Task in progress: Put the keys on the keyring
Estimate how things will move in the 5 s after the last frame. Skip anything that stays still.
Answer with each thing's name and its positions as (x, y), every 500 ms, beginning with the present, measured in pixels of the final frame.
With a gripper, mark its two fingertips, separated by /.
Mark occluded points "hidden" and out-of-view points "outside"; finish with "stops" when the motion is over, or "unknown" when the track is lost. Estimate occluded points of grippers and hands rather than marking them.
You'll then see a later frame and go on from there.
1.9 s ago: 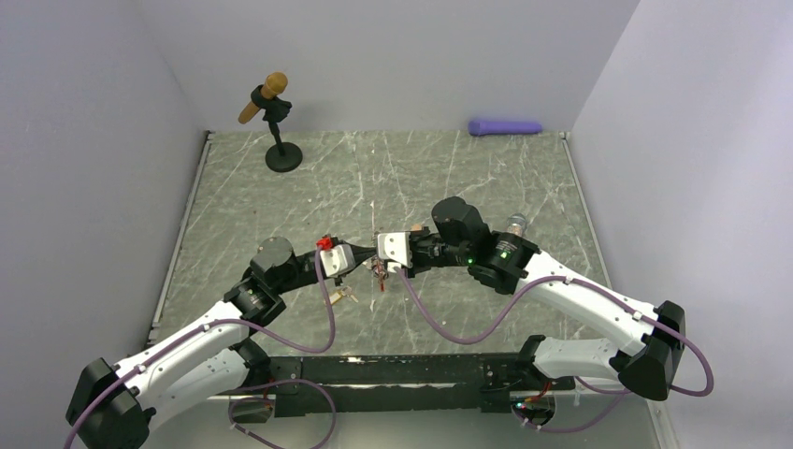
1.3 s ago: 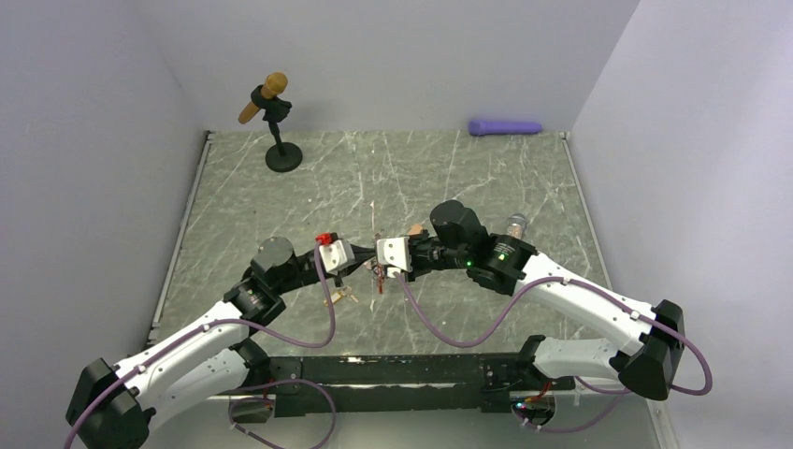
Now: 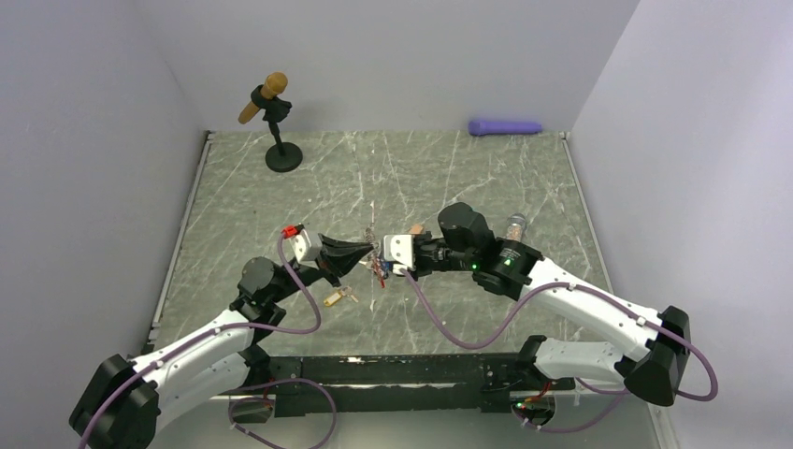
keyring with red tool and tagged keys: (375, 262) (374, 262) (376, 264) (377, 264) (377, 265) (377, 265) (377, 266) (383, 269) (387, 269) stops
robot's left gripper: (372, 245)/(372, 245) (370, 247)/(370, 247) (373, 253)/(373, 253) (374, 252)/(374, 252) (374, 252)/(374, 252) (374, 252)/(374, 252) (375, 252)/(375, 252) (370, 245)/(373, 259) (373, 245)/(375, 256) (382, 254)/(382, 263) (386, 257)/(386, 260)

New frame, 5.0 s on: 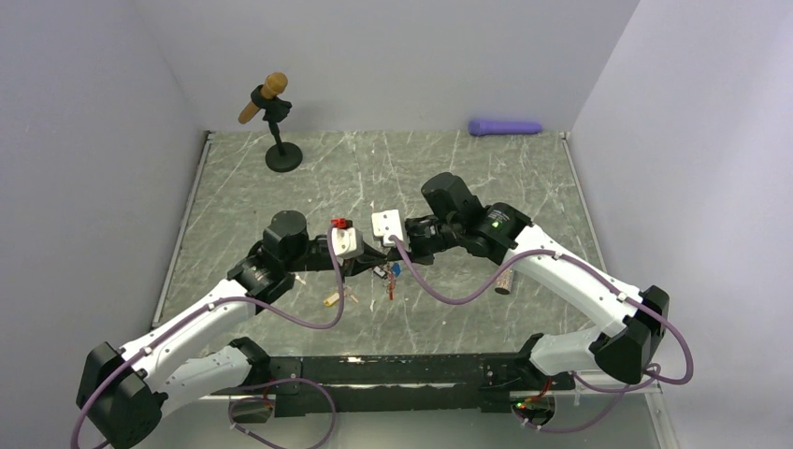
keyring with red tool and tagged keys: (390, 270) (390, 270) (391, 271) (384, 272) (378, 266) (375, 250) stops
robot's left gripper: (386, 257)/(387, 260) (386, 258)/(387, 260) (388, 259)/(388, 259) (382, 261)/(382, 261) (374, 253)/(374, 253) (369, 234)/(369, 234) (368, 229)/(368, 229) (372, 237)/(372, 237) stops
robot's right gripper: (388, 259)/(388, 259) (388, 258)/(388, 258) (388, 257)/(388, 257) (383, 258)/(382, 245) (389, 249)/(388, 237) (383, 237)/(384, 225) (383, 219)/(383, 215) (380, 224)/(380, 222) (379, 230)/(379, 230) (378, 235)/(378, 235) (377, 240)/(377, 240)

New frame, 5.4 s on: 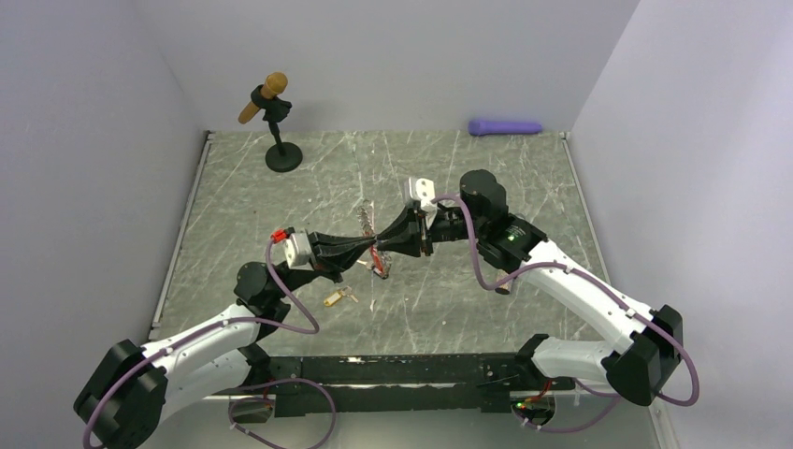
keyring with red tool and tagged keys: (375, 248) (378, 251) (381, 256) (381, 257) (379, 255) (379, 258) (382, 263) (384, 267) stops
robot's left gripper: (374, 238)/(374, 238) (373, 239)/(373, 239) (374, 240)/(374, 240) (375, 241)/(375, 241) (374, 240)/(374, 240) (375, 240)/(375, 240) (369, 240)/(373, 254) (375, 244)/(377, 256) (384, 254)/(385, 263) (387, 255)/(387, 256) (385, 253)/(385, 253)
robot's right gripper: (377, 246)/(377, 238) (380, 236)/(380, 231) (379, 238)/(379, 235) (378, 240)/(378, 237) (378, 240)/(378, 239) (378, 239)/(378, 239) (386, 250)/(386, 250) stops

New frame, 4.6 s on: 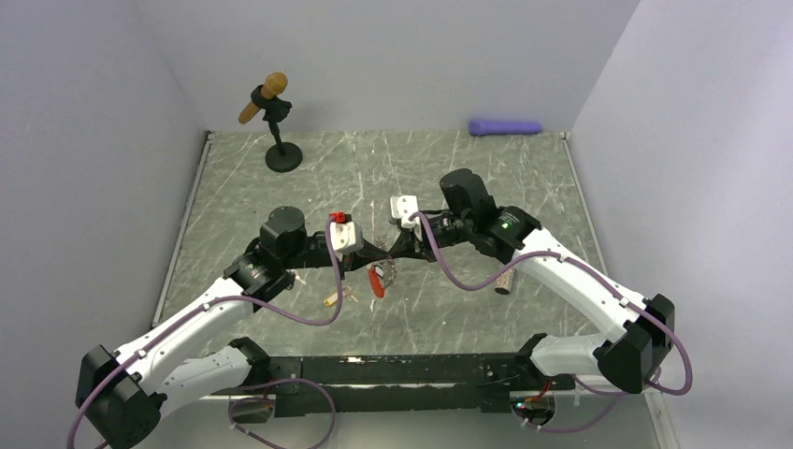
keyring with red tool and tagged keys: (382, 273) (380, 272) (380, 273) (376, 267) (378, 260) (380, 254) (381, 255) (382, 255) stops
robot's left gripper: (387, 255)/(387, 255) (383, 254)/(383, 254) (379, 261)/(379, 261) (370, 254)/(370, 254) (374, 245)/(374, 245) (378, 239)/(378, 239) (380, 238)/(380, 238) (380, 238)/(380, 238) (381, 243)/(381, 243) stops
robot's right gripper: (388, 255)/(388, 255) (385, 254)/(385, 245) (385, 256)/(384, 242) (389, 256)/(389, 252) (388, 241)/(388, 239) (389, 238)/(389, 237) (389, 237)/(389, 236) (387, 240)/(387, 238) (396, 238)/(397, 229) (394, 248)/(394, 242) (394, 246)/(394, 246)

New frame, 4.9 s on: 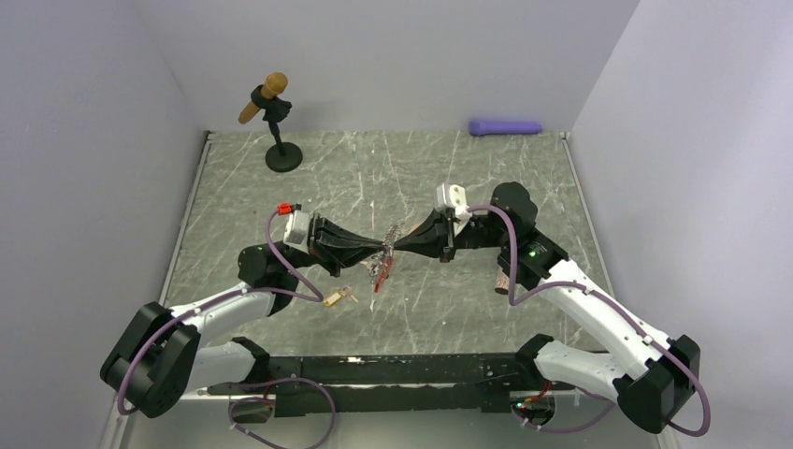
keyring with red tool and tagged keys: (384, 262) (382, 258) (382, 257) (383, 259) (383, 259) (383, 258) (393, 261) (399, 268) stops
robot's left gripper: (384, 245)/(384, 245) (383, 241)/(383, 241) (383, 241)/(383, 241) (384, 242)/(384, 242) (384, 243)/(384, 243) (384, 243)/(384, 243) (364, 228)/(365, 244) (382, 236)/(383, 250) (397, 253)/(398, 262) (399, 250)/(400, 256) (402, 255)/(402, 255)

